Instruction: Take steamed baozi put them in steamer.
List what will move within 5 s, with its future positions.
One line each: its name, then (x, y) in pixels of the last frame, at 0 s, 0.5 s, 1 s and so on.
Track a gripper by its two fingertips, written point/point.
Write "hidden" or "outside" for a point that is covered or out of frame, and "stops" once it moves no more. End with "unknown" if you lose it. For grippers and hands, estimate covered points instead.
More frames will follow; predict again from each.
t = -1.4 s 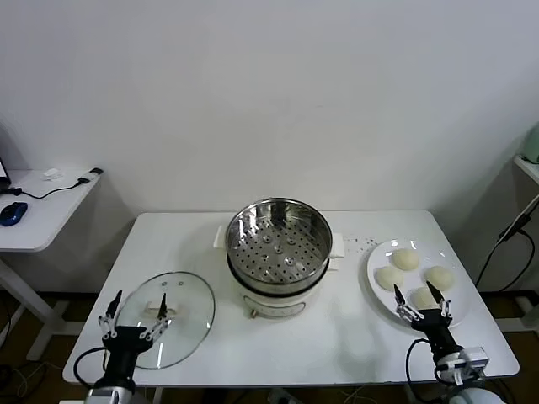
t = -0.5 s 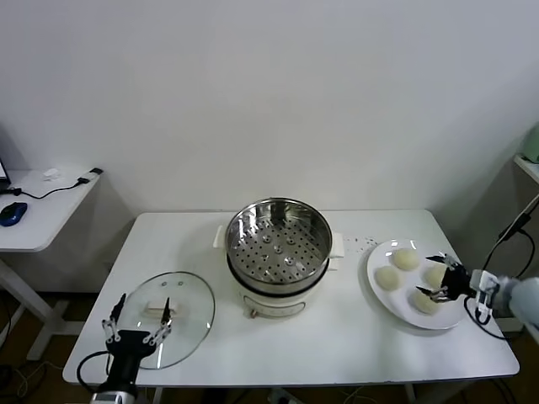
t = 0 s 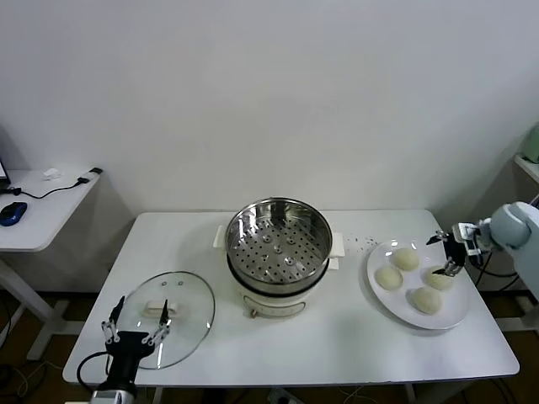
white baozi: (405, 259) (405, 259) (405, 259) (404, 258) (403, 255) (394, 222) (338, 188) (288, 202) (280, 222) (276, 229) (276, 227)
robot's left gripper: (122, 298)/(163, 300) (120, 302)/(161, 304) (121, 305)/(161, 308) (121, 307)/(161, 310) (119, 310)/(159, 313) (118, 312)/(158, 315) (117, 316)/(158, 318) (113, 320)/(154, 322) stops
robot's right gripper: (426, 237)/(432, 264) (411, 242)/(418, 267) (405, 246)/(413, 270) (405, 249)/(409, 266) (405, 238)/(410, 252) (367, 189)/(379, 202) (299, 186)/(317, 190) (272, 212)/(290, 213) (267, 227)/(288, 228) (265, 219)/(295, 220) (299, 187)/(325, 207)

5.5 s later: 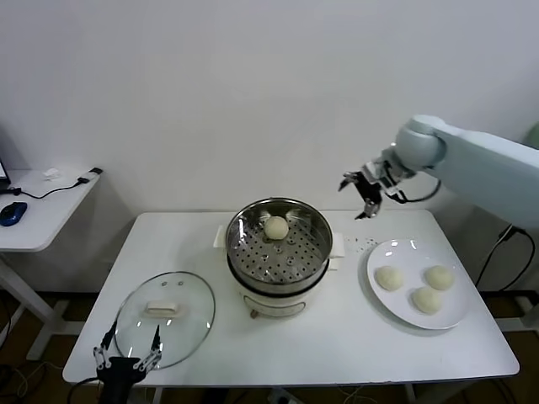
white baozi: (388, 278) (388, 278) (388, 278) (388, 278) (372, 254) (351, 225) (331, 195) (280, 216) (259, 242) (256, 250) (256, 251)
robot's left gripper: (115, 323)/(156, 325) (110, 328)/(152, 330) (109, 333)/(151, 335) (109, 334)/(151, 335) (111, 336)/(152, 338) (116, 336)/(157, 338) stops
robot's right gripper: (371, 213)/(378, 242) (396, 250)/(402, 277) (392, 264)/(397, 290) (391, 267)/(394, 288) (392, 266)/(394, 282) (370, 217)/(372, 233) (304, 190)/(306, 207) (269, 221)/(271, 237) (260, 241)/(261, 258) (261, 235)/(264, 261) (304, 211)/(309, 238)

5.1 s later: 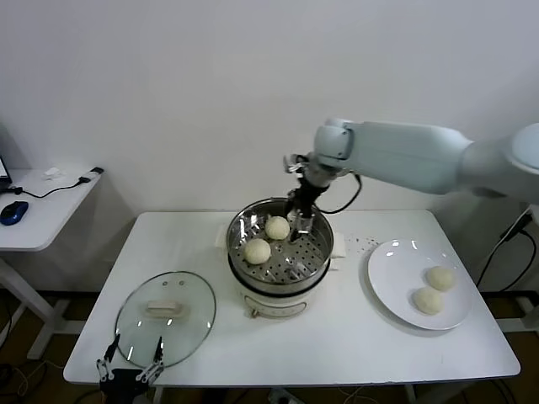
white baozi: (427, 300) (427, 300) (427, 300) (427, 300) (427, 300) (423, 292) (403, 254) (355, 213) (309, 233) (290, 262) (287, 271)
robot's left gripper: (118, 335)/(159, 337) (122, 330)/(163, 333) (126, 327)/(167, 331) (126, 331)/(167, 335) (126, 332)/(167, 336) (127, 334)/(167, 338) (130, 336)/(170, 340) (131, 336)/(172, 339) (131, 338)/(171, 341) stops
robot's right gripper: (321, 211)/(327, 238) (400, 241)/(408, 270) (432, 277)/(441, 307) (429, 284)/(438, 313) (428, 289)/(435, 311) (428, 289)/(434, 308) (398, 241)/(411, 258) (330, 198)/(350, 207) (284, 237)/(306, 238) (280, 267)/(302, 265) (273, 271)/(301, 270)

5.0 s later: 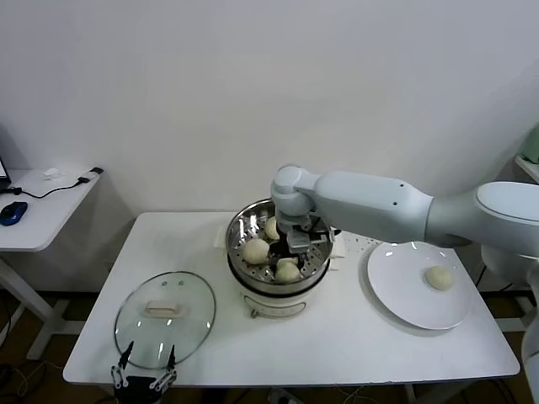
white baozi: (439, 278) (439, 278) (439, 278) (439, 278) (439, 278) (439, 278) (438, 277) (436, 271) (411, 226) (341, 189) (307, 215)
robot's left gripper: (132, 342)/(171, 345) (130, 341)/(170, 344) (132, 337)/(172, 340) (132, 337)/(172, 340) (130, 342)/(170, 345) (131, 341)/(170, 344) (131, 342)/(170, 345) (130, 344)/(169, 347) (136, 342)/(176, 346) (144, 336)/(184, 341) (142, 335)/(181, 340)
robot's right gripper: (273, 271)/(301, 270) (283, 241)/(316, 245) (347, 193)/(366, 219) (418, 230)/(426, 258) (445, 257)/(452, 285) (442, 262)/(449, 289) (439, 267)/(444, 288) (439, 264)/(443, 281) (400, 207)/(404, 223) (333, 184)/(336, 201) (308, 213)/(311, 229)

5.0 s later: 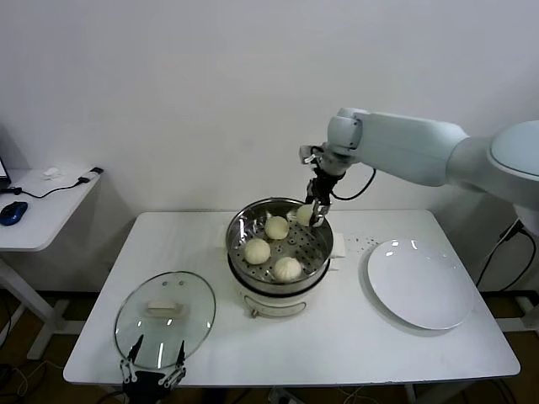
white baozi: (307, 215) (305, 232) (303, 245) stops
robot's left gripper: (142, 335)/(181, 340) (142, 337)/(181, 342) (141, 335)/(180, 340) (134, 333)/(174, 339) (130, 323)/(171, 329) (122, 309)/(164, 318) (130, 300)/(155, 323) (153, 299)/(157, 321) (160, 292)/(163, 313) (159, 278)/(164, 297) (159, 280)/(162, 289)
robot's right gripper: (308, 213)/(311, 229) (304, 234)/(307, 251) (302, 228)/(307, 252) (315, 207)/(319, 234) (332, 183)/(322, 210) (365, 181)/(342, 200) (406, 218)/(377, 227) (429, 252)/(398, 257) (431, 263)/(400, 268) (426, 266)/(395, 270) (425, 266)/(393, 270)

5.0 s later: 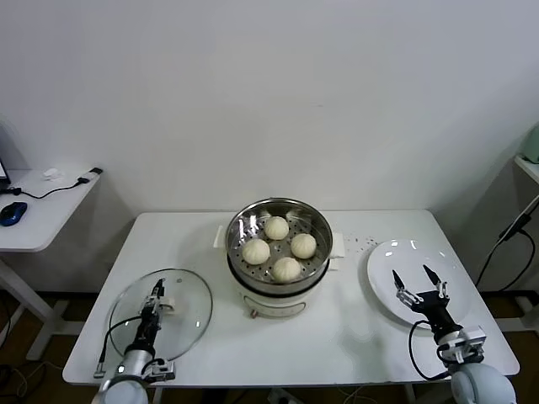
glass lid with white handle: (161, 316) (147, 311) (120, 289) (173, 246) (239, 227) (280, 235) (281, 239) stops
robot's left gripper: (159, 280)/(162, 289) (146, 279)/(147, 281) (117, 253)/(119, 255) (156, 204)/(158, 206) (230, 191)/(231, 194) (273, 198)/(273, 201) (278, 203)/(278, 206) (275, 207)/(275, 210) (275, 209)/(275, 211) (275, 210)/(275, 214) (272, 205)/(273, 226)
robot's right gripper: (425, 266)/(393, 270) (424, 263)/(393, 268) (421, 258)/(391, 264) (417, 252)/(387, 258) (426, 254)/(395, 259) (431, 255)/(400, 260) (432, 255)/(401, 261) stops

